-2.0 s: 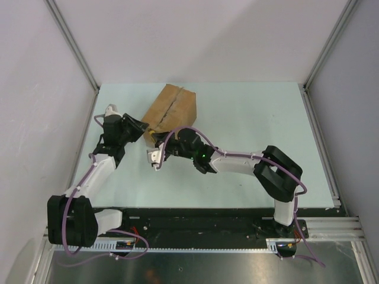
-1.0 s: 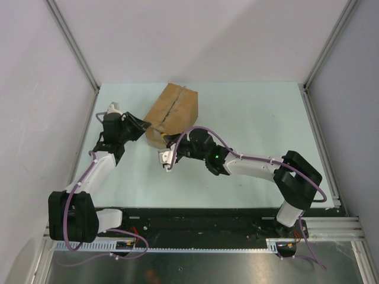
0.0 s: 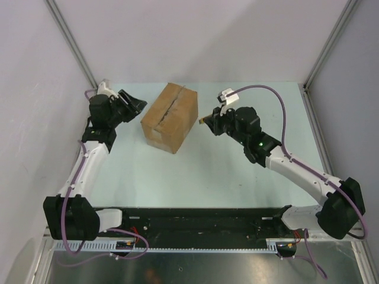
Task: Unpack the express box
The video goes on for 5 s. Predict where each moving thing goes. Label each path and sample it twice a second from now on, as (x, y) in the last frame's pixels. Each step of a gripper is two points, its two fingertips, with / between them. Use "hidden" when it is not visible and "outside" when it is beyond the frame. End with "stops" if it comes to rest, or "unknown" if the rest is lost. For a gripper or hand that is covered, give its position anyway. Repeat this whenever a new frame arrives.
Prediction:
brown cardboard box: (170, 118) (172, 119) (174, 119) (177, 121) (181, 125) (181, 125) (182, 124) (183, 125) (185, 124) stops
yellow utility knife: (209, 120) (209, 136) (209, 151) (209, 164) stops
robot's left gripper: (138, 107)/(145, 102) (138, 114)/(148, 109) (151, 116)/(158, 113) (159, 126)/(164, 123) (165, 132)/(171, 130) (165, 132)/(170, 130) (166, 131)/(171, 129) (165, 132)/(171, 130) (159, 129)/(168, 126) (157, 123)/(167, 120) (159, 122)/(169, 119)
robot's right gripper: (206, 118)/(207, 117) (202, 158)/(203, 157) (205, 154)/(218, 154) (205, 125)/(224, 122) (180, 114)/(200, 106) (181, 123)/(200, 114) (189, 118)/(197, 114) (196, 110)/(202, 107) (206, 110)/(218, 108) (211, 115)/(217, 115) (205, 117)/(209, 118)

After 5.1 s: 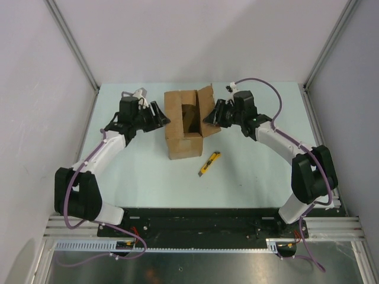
robot's left gripper: (160, 124)/(170, 121) (161, 125)/(170, 121) (162, 125)/(170, 121) (162, 125)/(171, 122) (162, 125)/(171, 121) (161, 114)/(176, 114) (164, 115)/(183, 117) (165, 119)/(185, 122) (164, 118)/(182, 122) (159, 113)/(176, 115) (142, 114)/(158, 113)
robot's right gripper: (204, 120)/(209, 121) (208, 102)/(224, 104) (186, 102)/(199, 99) (196, 113)/(209, 111) (199, 117)/(205, 116) (201, 118)/(201, 118) stops

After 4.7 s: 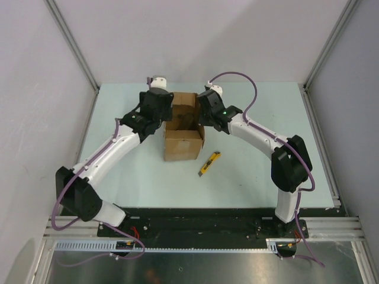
brown cardboard box: (182, 126) (181, 127) (183, 127) (181, 129) (179, 130) (179, 130) (185, 137) (188, 143) stops
bottle with gold cap: (185, 126) (185, 127) (185, 127) (184, 127) (184, 128) (183, 128) (187, 138) (190, 146) stops
robot's left gripper: (150, 109)/(166, 110) (140, 119)/(156, 118) (151, 125)/(163, 124) (147, 119)/(161, 118) (155, 115)/(169, 113) (163, 125)/(166, 125) (168, 128)/(168, 128) (170, 130)/(170, 130) stops
robot's right gripper: (202, 120)/(202, 120) (201, 120)/(201, 120) (201, 120)/(201, 120) (201, 120)/(201, 120) (200, 122)/(200, 122) (200, 123)/(200, 123) (188, 109)/(200, 106) (183, 127)/(186, 124) (185, 127)/(189, 124) (187, 117)/(197, 110) (192, 109)/(205, 99)

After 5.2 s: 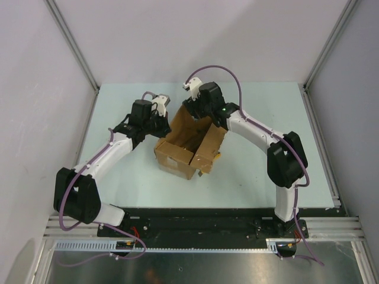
brown cardboard box: (188, 143) (188, 143) (170, 139) (169, 137) (168, 135) (168, 133) (168, 132) (168, 131) (168, 131) (163, 129) (155, 132)
bottle with gold cap: (189, 146) (190, 144) (173, 143) (175, 141) (176, 141) (176, 140) (176, 139) (176, 139) (176, 139) (169, 138) (160, 140)
robot's left gripper: (171, 129)/(171, 129) (169, 129)/(170, 129) (148, 108)/(164, 109) (138, 125)/(157, 123) (141, 134)/(161, 134) (132, 129)/(153, 128) (136, 132)/(155, 134) (134, 131)/(153, 134) (130, 133)/(148, 135) (127, 125)/(146, 125) (121, 132)/(138, 126)
robot's right gripper: (192, 112)/(204, 102) (199, 115)/(200, 114) (194, 122)/(195, 122) (200, 128)/(200, 128) (201, 130)/(201, 130) (200, 129)/(201, 129) (197, 127)/(200, 128) (197, 127)/(199, 128) (198, 127)/(200, 127) (194, 130)/(196, 130) (189, 131)/(190, 131)

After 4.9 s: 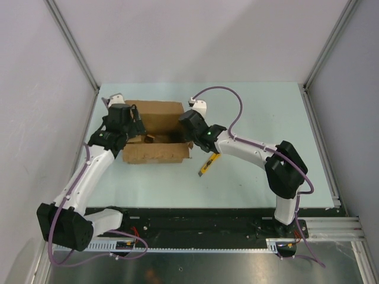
brown cardboard box: (155, 132) (153, 136) (168, 129) (173, 126) (174, 126) (174, 126) (174, 126) (175, 126) (176, 126) (181, 129) (182, 132)
bottle with gold cap: (160, 140) (157, 142) (176, 136) (184, 134) (185, 134) (185, 134) (185, 133) (185, 133) (185, 133) (188, 137) (189, 139)
robot's left gripper: (122, 131)/(139, 125) (117, 137)/(132, 128) (115, 127)/(129, 118) (122, 136)/(134, 127) (128, 136)/(139, 128) (127, 128)/(139, 121) (126, 109)/(140, 105) (138, 120)/(152, 117) (148, 125)/(150, 125) (153, 123)/(153, 123) (157, 122)/(157, 122)
robot's right gripper: (189, 131)/(190, 131) (187, 132)/(188, 132) (200, 128)/(202, 128) (209, 125)/(210, 125) (208, 125)/(209, 126) (208, 125)/(209, 126) (202, 120)/(212, 120) (185, 111)/(200, 104) (169, 125)/(174, 119) (178, 136)/(187, 125) (182, 147)/(192, 136)

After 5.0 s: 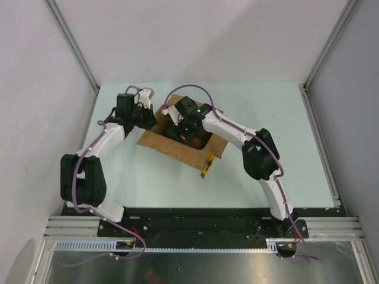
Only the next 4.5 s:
brown cardboard box: (182, 132) (182, 132) (182, 132) (182, 132) (182, 130) (179, 123) (170, 121) stops
bottle with gold cap: (189, 139) hidden hidden hidden (193, 117) (212, 95) (234, 99) (238, 112) (234, 121) (231, 121)
robot's left gripper: (157, 122)/(157, 122) (157, 122)/(158, 122) (157, 122)/(158, 122) (156, 121)/(157, 122) (156, 121)/(157, 122) (151, 120)/(151, 120) (135, 123)/(139, 122) (130, 119)/(147, 115) (119, 114)/(138, 107) (123, 122)/(141, 115)
robot's right gripper: (182, 147)/(191, 136) (189, 154)/(196, 145) (190, 151)/(195, 145) (184, 136)/(190, 130) (183, 123)/(190, 118) (201, 91)/(211, 88) (231, 100)/(241, 99) (233, 113)/(243, 112) (229, 124)/(237, 123) (227, 122)/(235, 121)

